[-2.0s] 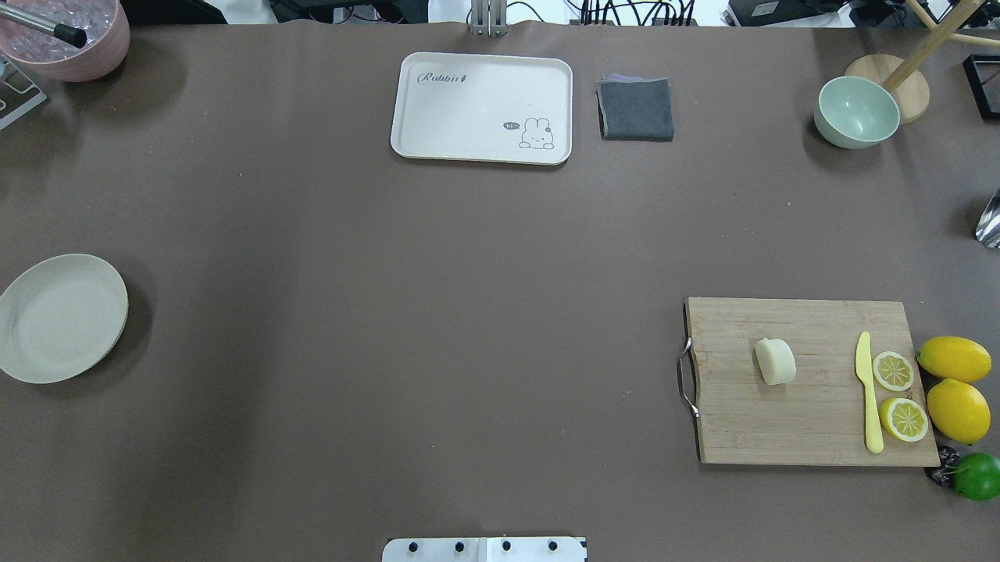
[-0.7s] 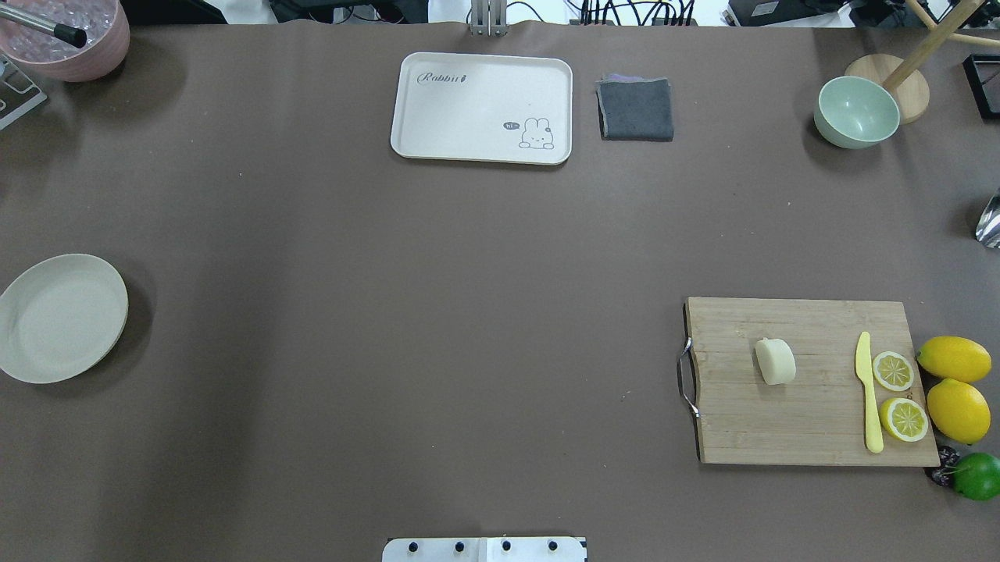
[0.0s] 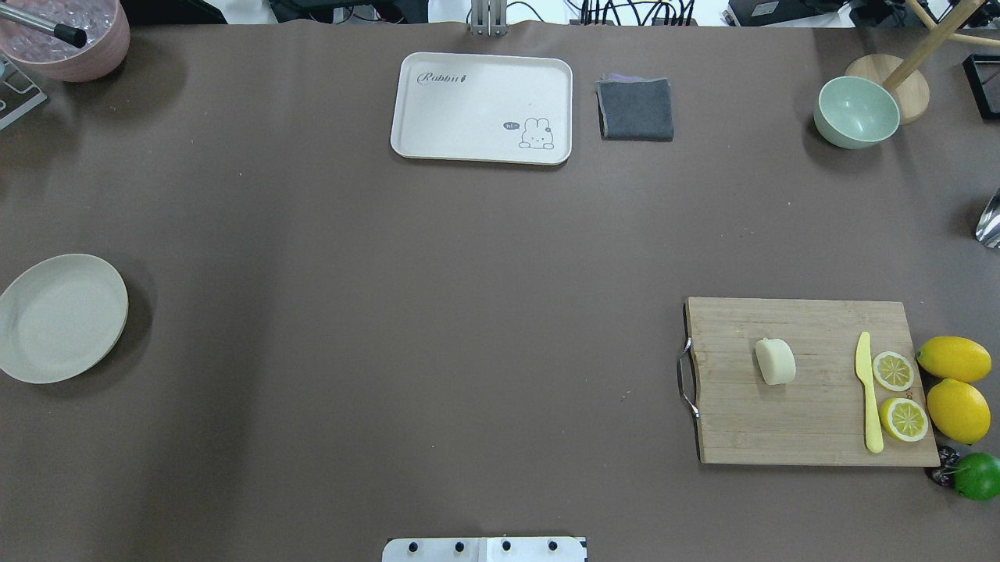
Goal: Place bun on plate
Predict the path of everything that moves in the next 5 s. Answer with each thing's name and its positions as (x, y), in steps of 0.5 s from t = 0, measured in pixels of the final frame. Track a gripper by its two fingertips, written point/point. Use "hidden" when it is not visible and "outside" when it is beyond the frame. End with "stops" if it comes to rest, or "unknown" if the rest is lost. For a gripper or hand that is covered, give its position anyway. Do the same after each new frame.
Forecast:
round cream plate: (61, 318) (61, 318) (61, 318) (61, 318) (61, 318) (61, 318) (61, 318) (62, 318) (64, 319) (63, 322) (100, 282)
robot's left gripper: outside outside outside outside outside outside outside/(12, 293) outside/(11, 303) outside/(8, 308) outside/(1, 309) (33, 274)/(35, 274)

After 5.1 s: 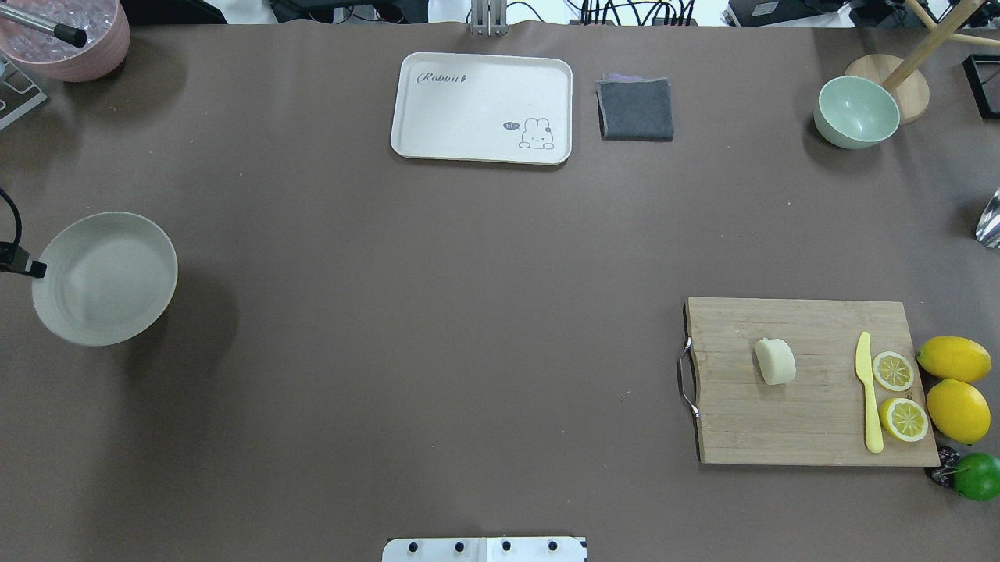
round cream plate: (105, 278) (275, 246) (424, 260) (479, 282) stops
white bun: (775, 361) (775, 361) (775, 361) (775, 361) (775, 361) (775, 361) (775, 361) (769, 359) (760, 356) (752, 353) (643, 302)
robot's left gripper: (42, 268)/(44, 268) (209, 243)/(211, 242) (372, 267)/(374, 267) (414, 286)/(416, 285) (402, 285)/(440, 278) (391, 283)/(445, 270) (390, 282)/(444, 270) (389, 283)/(443, 270) (390, 283)/(443, 271) (388, 283)/(442, 270) (308, 280)/(363, 264)
robot's right gripper: outside outside (937, 250)/(989, 236) (850, 261)/(902, 249) (777, 298)/(831, 284) (765, 321)/(820, 312) (762, 338)/(814, 331) (751, 352)/(799, 346) (758, 359)/(778, 356) (744, 349)/(750, 348) (632, 293)/(638, 292)

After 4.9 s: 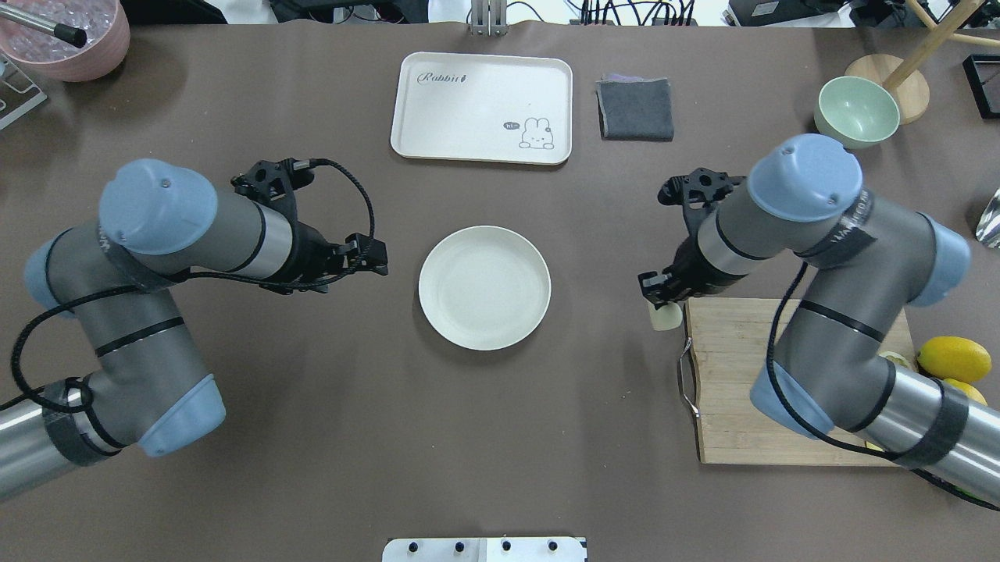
white bun: (664, 309) (545, 275) (493, 277) (486, 281) (479, 286) stops
robot's left gripper: (322, 282)/(377, 267) (258, 269)/(312, 251) (220, 284)/(271, 267) (223, 285)/(274, 268) (235, 283)/(286, 266) (241, 281)/(292, 265) (212, 276)/(263, 263) outside/(49, 262) outside outside outside
robot's right gripper: (652, 302)/(658, 301) (532, 267)/(538, 266) (491, 274)/(496, 274) (485, 281)/(496, 280) (471, 283)/(507, 282) (467, 279)/(513, 276) (512, 247)/(575, 247) (723, 225)/(784, 213) (939, 220)/(994, 198) outside outside

